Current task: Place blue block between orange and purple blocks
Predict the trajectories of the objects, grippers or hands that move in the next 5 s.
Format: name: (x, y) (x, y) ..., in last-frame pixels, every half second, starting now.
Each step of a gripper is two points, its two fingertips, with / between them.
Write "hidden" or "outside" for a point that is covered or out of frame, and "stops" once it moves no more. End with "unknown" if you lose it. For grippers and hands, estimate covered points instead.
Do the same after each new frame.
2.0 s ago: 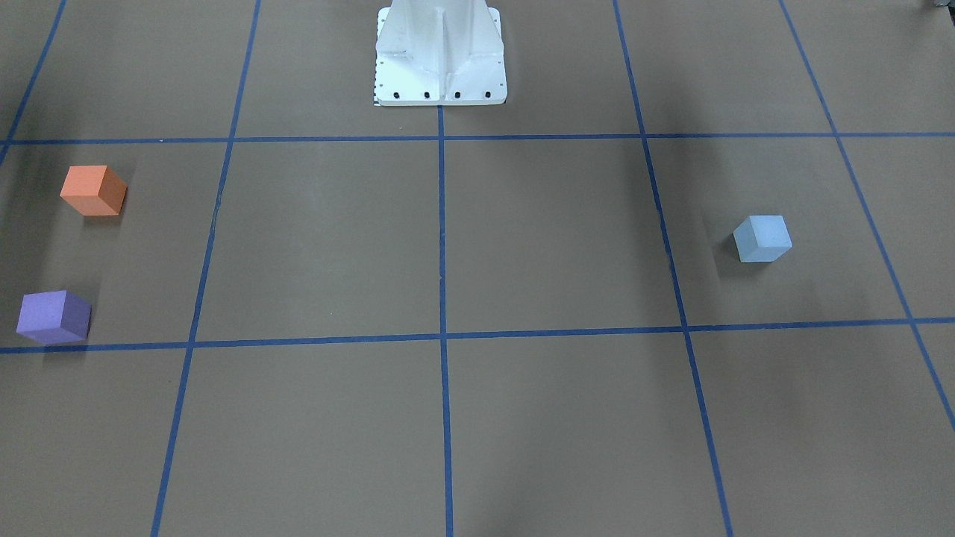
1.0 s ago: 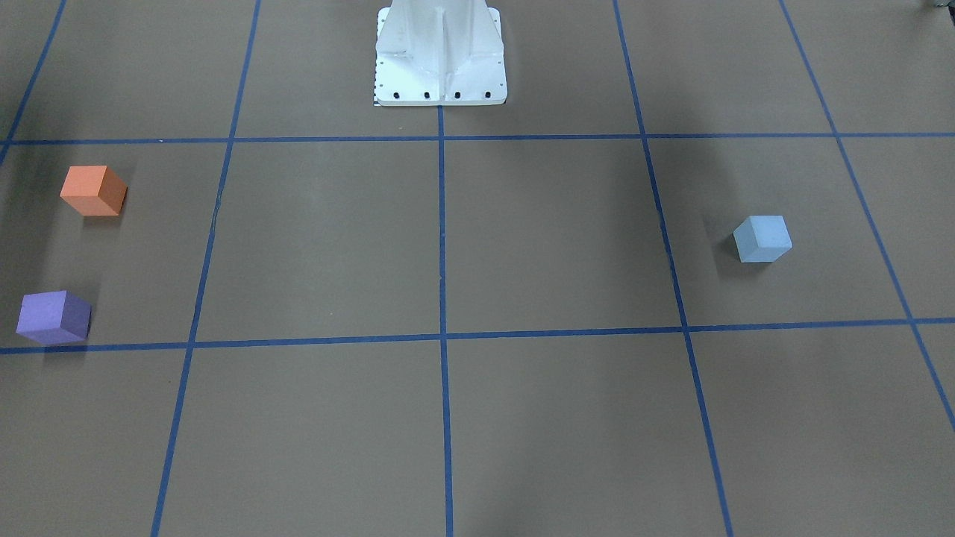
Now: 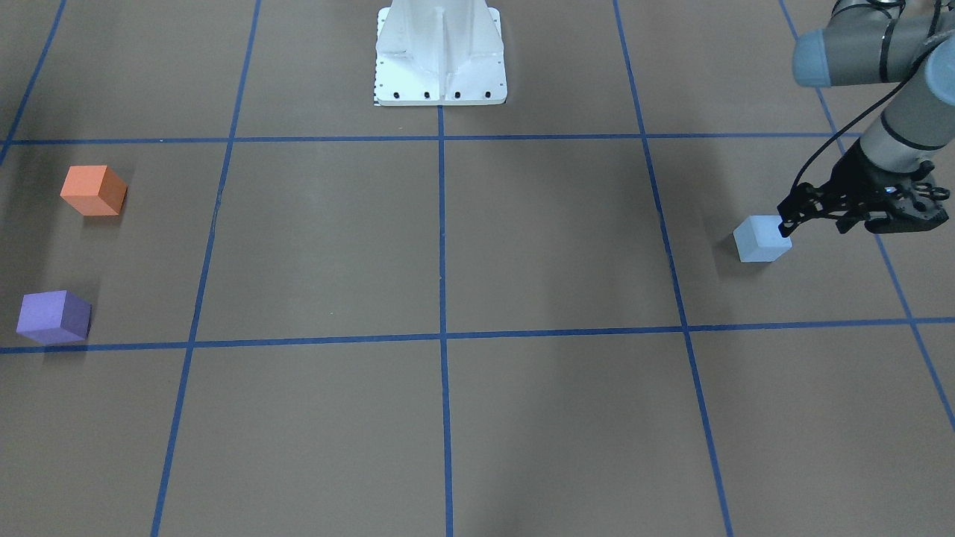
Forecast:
light blue block: (762, 239) (762, 239) (762, 239) (761, 239) (755, 240) (704, 229) (635, 224) (533, 236) (465, 246) (450, 253) (446, 255)
robot's left gripper: (833, 232)/(780, 233) (810, 229)/(759, 232) (789, 230)/(740, 231) (779, 232)/(731, 233) (762, 238)/(732, 238) (732, 214)/(702, 214) (644, 219)/(610, 218) (536, 232)/(501, 232) (468, 240)/(437, 240) (457, 251)/(427, 250) (460, 249)/(412, 248)
robot's right gripper: outside outside outside outside outside outside outside outside (43, 198)/outside (114, 180)/(44, 182) (145, 154)/(75, 158)

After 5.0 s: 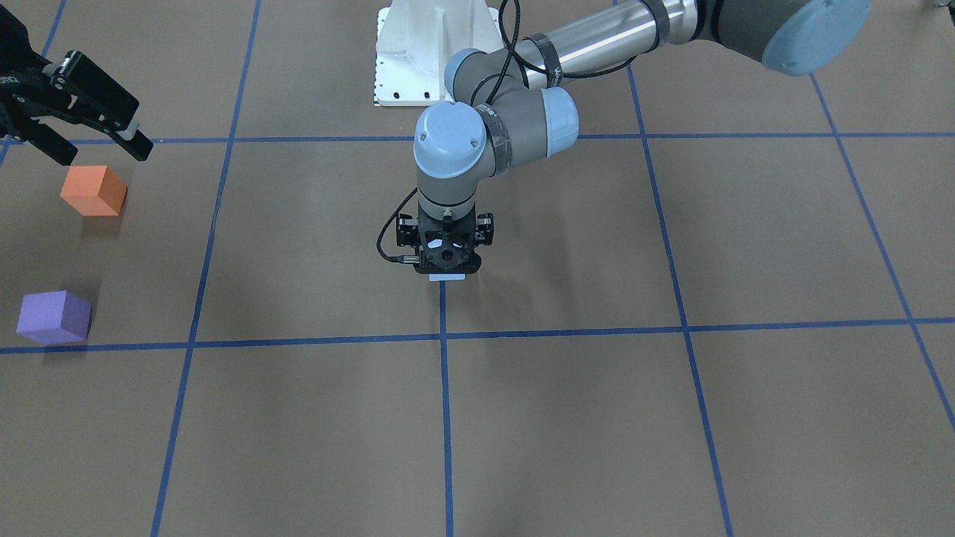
light blue block: (446, 255) (446, 255) (446, 255) (446, 255) (446, 255) (446, 255) (446, 255) (444, 250) (434, 225) (389, 207) (270, 209)
robot's left gripper: (460, 249)/(411, 248) (500, 246)/(441, 247) (596, 253)/(538, 256) (723, 243)/(665, 241) (837, 230)/(776, 225) (872, 228)/(810, 222) (874, 229)/(811, 223) (871, 228)/(809, 223) (884, 227)/(821, 220) outside/(908, 208) outside
robot's right gripper: (147, 152)/(77, 157) (225, 128)/(155, 136) (384, 166)/(312, 167) (469, 216)/(404, 214) (480, 247)/(422, 246) (472, 254)/(417, 256) (473, 265)/(420, 268) (472, 258)/(423, 259) (470, 235)/(437, 233) (389, 201)/(347, 202) (159, 216)/(113, 220)

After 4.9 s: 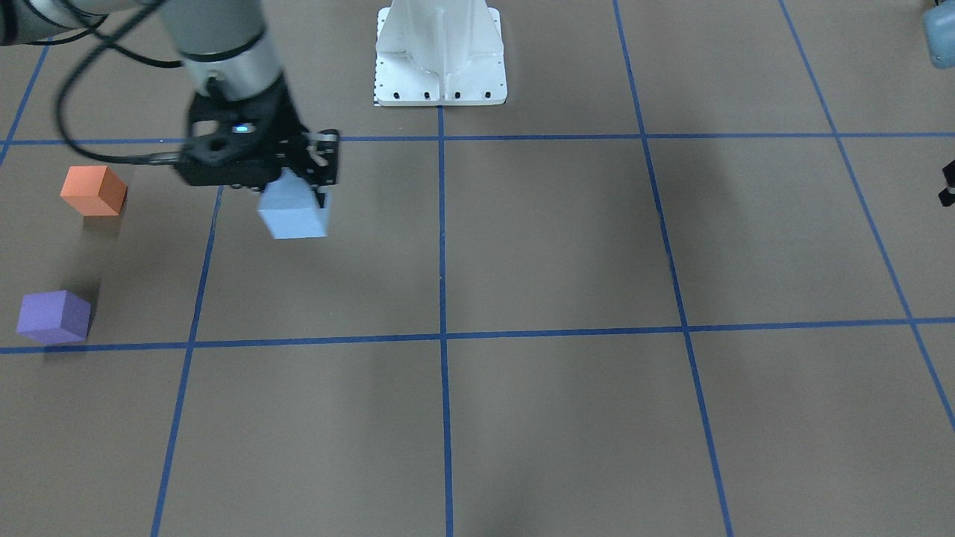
light blue block: (294, 207) (186, 217) (77, 226) (8, 234) (35, 237) (61, 241) (69, 247) (73, 254) stops
robot's right gripper: (212, 214)/(167, 217) (26, 217)/outside outside (27, 229)/outside (74, 238)/(39, 240) (90, 241)/(56, 243) (98, 251)/(64, 252) (98, 257)/(66, 257) (96, 253)/(62, 252) (98, 244)/(46, 244) (71, 230)/(11, 232)

